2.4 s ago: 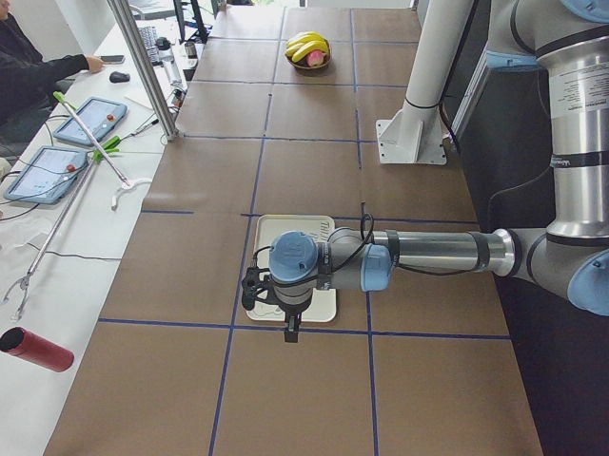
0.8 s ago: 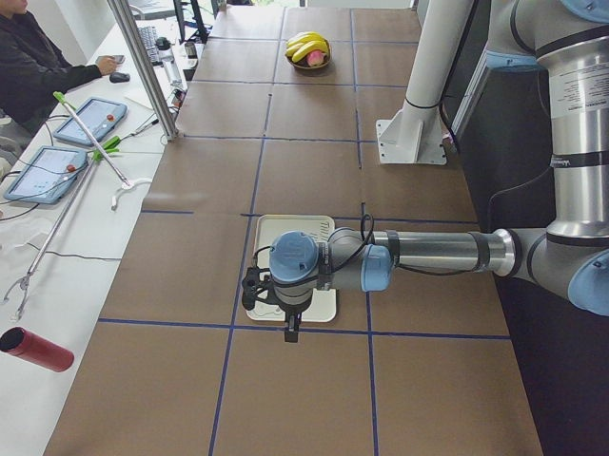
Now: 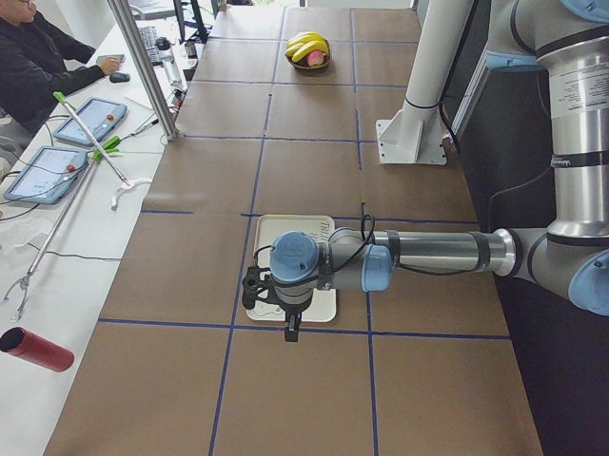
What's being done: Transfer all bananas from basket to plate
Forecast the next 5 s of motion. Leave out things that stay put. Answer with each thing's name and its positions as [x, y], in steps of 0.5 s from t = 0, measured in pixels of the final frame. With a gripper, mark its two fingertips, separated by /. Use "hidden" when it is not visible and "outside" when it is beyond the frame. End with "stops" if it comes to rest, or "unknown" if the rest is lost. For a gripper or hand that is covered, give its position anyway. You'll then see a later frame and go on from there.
yellow banana: [309, 48] [309, 48] [309, 48] [309, 48] [309, 48] [308, 47] [307, 47] [306, 45] [299, 33] [294, 42] [298, 59]
robot's left gripper: [294, 332]/[298, 297] [294, 332]/[298, 296] [293, 330]/[297, 295] [292, 329]/[297, 294] [292, 330]/[297, 294] [292, 329]/[297, 294] [292, 329]/[297, 294] [292, 329]/[296, 294] [290, 320]/[294, 284] [272, 274]/[276, 241] [261, 204]/[259, 173]
robot's right gripper: outside [302, 0]/outside [310, 19]/[308, 14] [314, 31]/[311, 24] [318, 39]/[314, 32] [319, 43]/[315, 35] [318, 44]/[316, 40] [315, 37]/[313, 34] [308, 19]/[306, 17] [302, 34]/[301, 33] [307, 57]/[307, 57]

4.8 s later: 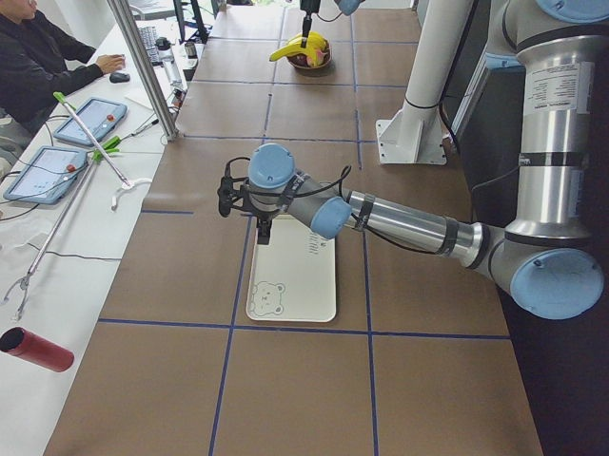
yellow banana: [293, 53] [303, 65] [313, 76] [323, 88] [323, 88] [322, 88] [321, 87] [320, 87] [301, 138] [289, 193] [292, 256]
robot's left gripper: [263, 239]/[265, 207] [264, 175]/[261, 146] [280, 131]/[273, 104] [295, 102]/[285, 77] [308, 98]/[298, 75] [313, 93]/[303, 72] [309, 88]/[305, 80] [304, 91]/[300, 83] [287, 128]/[284, 121] [281, 204]/[280, 197] [285, 265]/[283, 257]
robot's right gripper: [303, 46]/[303, 46] [313, 67]/[313, 68] [324, 79]/[323, 80] [329, 83]/[328, 84] [330, 82]/[329, 83] [330, 82]/[329, 83] [330, 81]/[329, 82] [332, 74]/[329, 78] stops

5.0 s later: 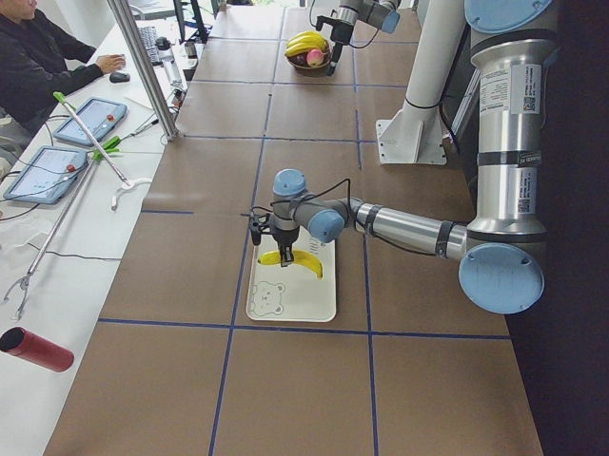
yellow banana: [292, 260] [289, 277] [287, 287] [286, 293] [285, 297] stops
robot's left gripper: [285, 267]/[283, 259] [284, 285]/[282, 278] [279, 294]/[276, 279] [275, 283]/[271, 261] [277, 251]/[274, 227] [282, 208]/[275, 184] [289, 187]/[281, 166] [293, 182]/[285, 160] stops
robot's right gripper: [331, 73]/[329, 74] [330, 72]/[328, 74] [328, 71]/[326, 73] [312, 60]/[312, 58] [308, 41]/[306, 35] [315, 30]/[313, 23] [316, 33]/[316, 25] [316, 37]/[316, 28] [314, 39]/[315, 31] [310, 40]/[311, 33] [310, 40]/[310, 34]

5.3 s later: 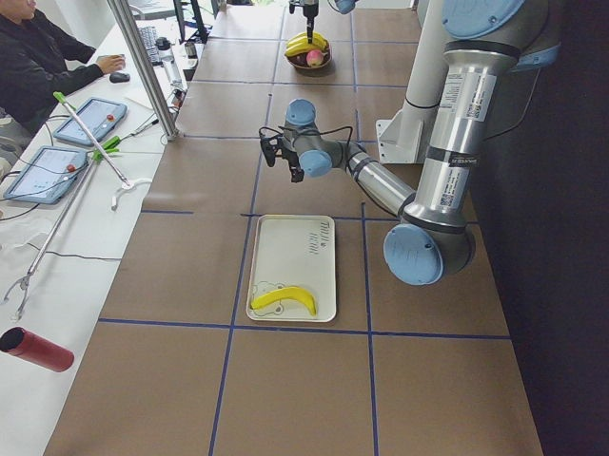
yellow banana: [305, 42] [304, 38] [302, 34] [300, 30] [296, 26] [292, 22] [295, 27] [308, 47] [322, 67] [332, 81] [333, 81]
robot's left gripper: [294, 180]/[286, 159] [294, 180]/[286, 158] [294, 180]/[286, 158] [294, 180]/[286, 158] [294, 179]/[285, 158] [292, 155]/[284, 133] [297, 126]/[286, 104] [298, 112]/[287, 90] [301, 95]/[289, 71] [310, 88]/[299, 65] [317, 90]/[307, 69]
robot's right gripper: [310, 40]/[310, 33] [310, 39]/[310, 33] [309, 36]/[310, 32] [302, 23]/[303, 19] [300, 15]/[300, 13] [296, 11]/[296, 11] [295, 19]/[296, 20] [312, 48]/[312, 49] [331, 71]/[331, 72] [338, 74]/[338, 76] [338, 72]/[338, 74]

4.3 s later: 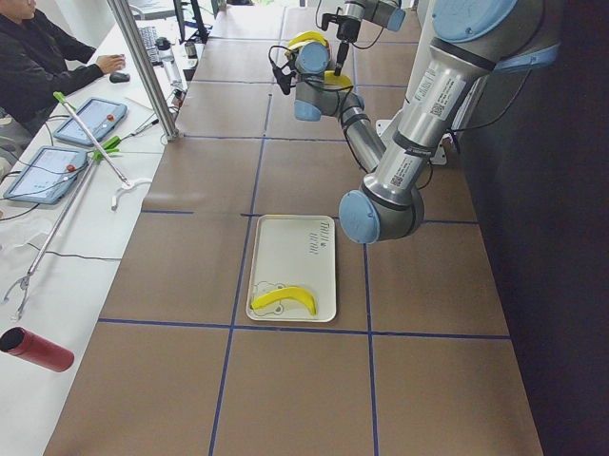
yellow banana: [331, 81] [333, 81] [334, 81] [334, 80] [329, 91] [314, 122] [300, 153] [291, 200] [290, 251] [288, 262] [285, 270]
robot's left gripper: [306, 88]/[295, 64] [316, 90]/[305, 68] [319, 87]/[310, 68] [319, 84]/[312, 70] [318, 82]/[314, 73] [306, 86]/[302, 77] [283, 132]/[279, 123] [278, 206]/[276, 198] [278, 257]/[274, 248] [272, 272]/[268, 263] [273, 273]/[263, 251]
robot's right gripper: [337, 74]/[337, 76] [338, 73]/[338, 75] [338, 72]/[338, 74] [338, 72]/[338, 74] [338, 68]/[337, 72] [339, 62]/[338, 68] [337, 59]/[336, 63] [330, 61]/[330, 62] [326, 63]/[326, 62] [323, 61]/[324, 59] [317, 54]/[317, 51]

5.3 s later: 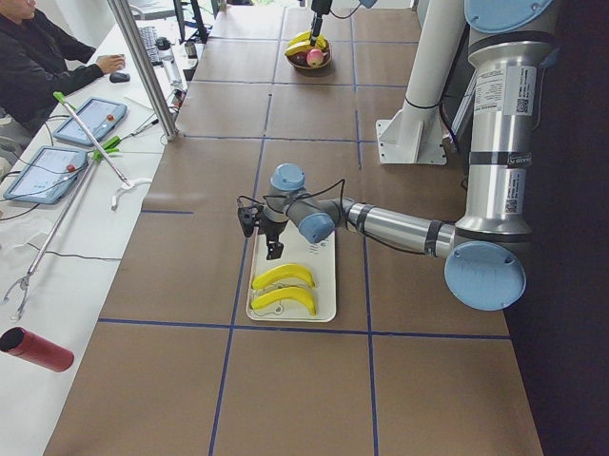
yellow banana: [307, 38] [307, 38] [307, 38] [307, 38] [307, 38] [307, 38] [302, 29] [296, 21] [291, 17] [292, 41] [293, 65]
robot's left gripper: [270, 257]/[262, 234] [274, 218]/[268, 194] [282, 179]/[274, 156] [287, 169]/[279, 147] [288, 170]/[279, 147] [288, 172]/[279, 149] [288, 173]/[279, 150] [288, 173]/[279, 151] [288, 169]/[280, 146] [288, 138]/[280, 114] [291, 106]/[284, 81]
robot's right gripper: [312, 44]/[311, 38] [312, 17]/[309, 11] [320, 17]/[317, 13] [319, 24]/[319, 20] [314, 28]/[314, 23] [315, 33]/[315, 28] [316, 34]/[315, 32] [309, 24]/[308, 22] [299, 13]/[298, 11] [291, 32]/[291, 32] [305, 66]/[306, 65]

